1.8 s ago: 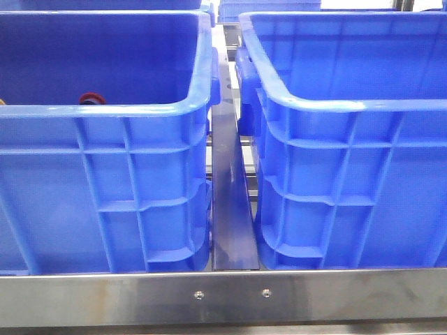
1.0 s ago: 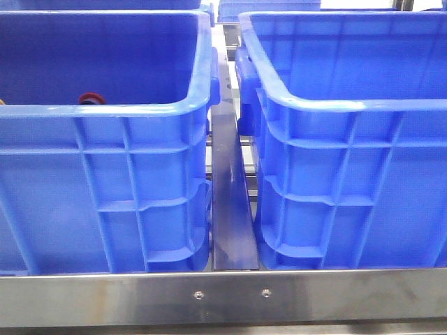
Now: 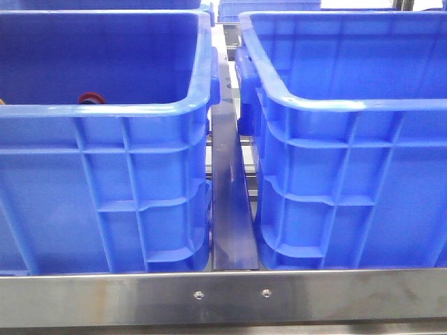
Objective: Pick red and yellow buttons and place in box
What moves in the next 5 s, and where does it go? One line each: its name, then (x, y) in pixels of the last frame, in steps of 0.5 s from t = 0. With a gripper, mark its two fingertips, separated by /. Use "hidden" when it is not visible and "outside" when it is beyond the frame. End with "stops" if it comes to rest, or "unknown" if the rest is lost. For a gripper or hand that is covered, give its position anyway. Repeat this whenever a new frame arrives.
red mushroom push button: (91, 105) (91, 105) (91, 105) (91, 105) (100, 75) (113, 37) hidden hidden hidden hidden hidden
left gripper: outside outside (27, 91)/(80, 92) (45, 119)/(91, 118) (66, 102)/(103, 93) (88, 73)/(113, 53) outside outside outside outside outside

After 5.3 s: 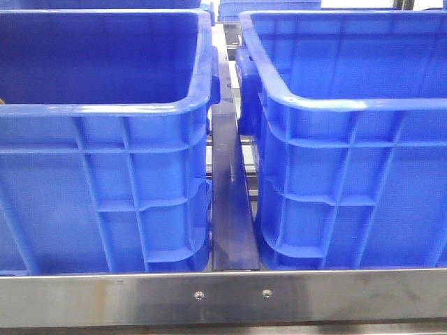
red mushroom push button: hidden hidden hidden hidden (387, 17) (378, 49) (369, 81) (365, 95) stops
right gripper: outside outside outside outside (379, 15)/(398, 18) (365, 52)/(386, 55) (351, 89)/(375, 93) (337, 106)/(374, 110) (334, 93)/(385, 98) (365, 27)/(411, 31) outside

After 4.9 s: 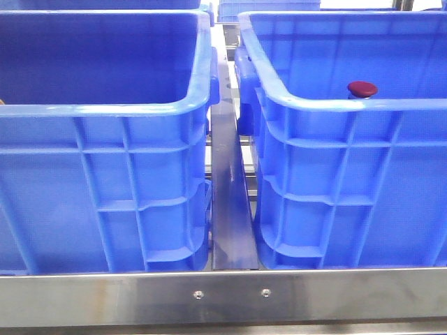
yellow mushroom push button: (1, 104) (1, 104) (1, 104) (1, 104) (1, 104) (1, 104) (0, 62) hidden hidden hidden hidden

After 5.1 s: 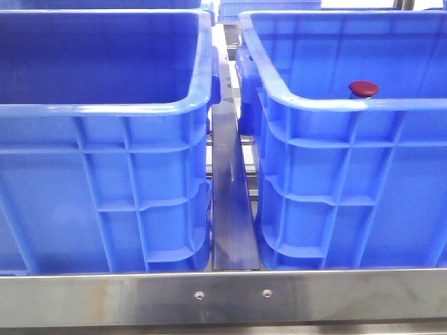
yellow mushroom push button: hidden hidden hidden hidden hidden (444, 22) (444, 56) (443, 87) (441, 95) hidden (442, 97)
right gripper: outside outside outside outside outside outside (433, 68)/(446, 73) (428, 83)/(446, 87) (423, 95)/(446, 99) (421, 108)/(446, 112) (417, 101)/(446, 106)

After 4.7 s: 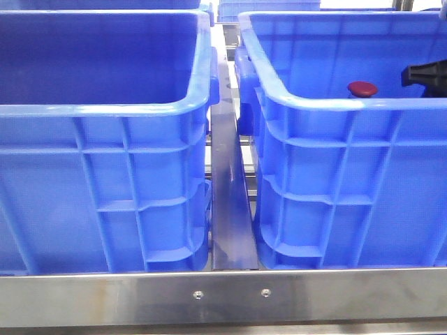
right gripper: (420, 116)/(446, 120) (414, 91)/(446, 96) outside outside outside outside outside outside outside outside outside

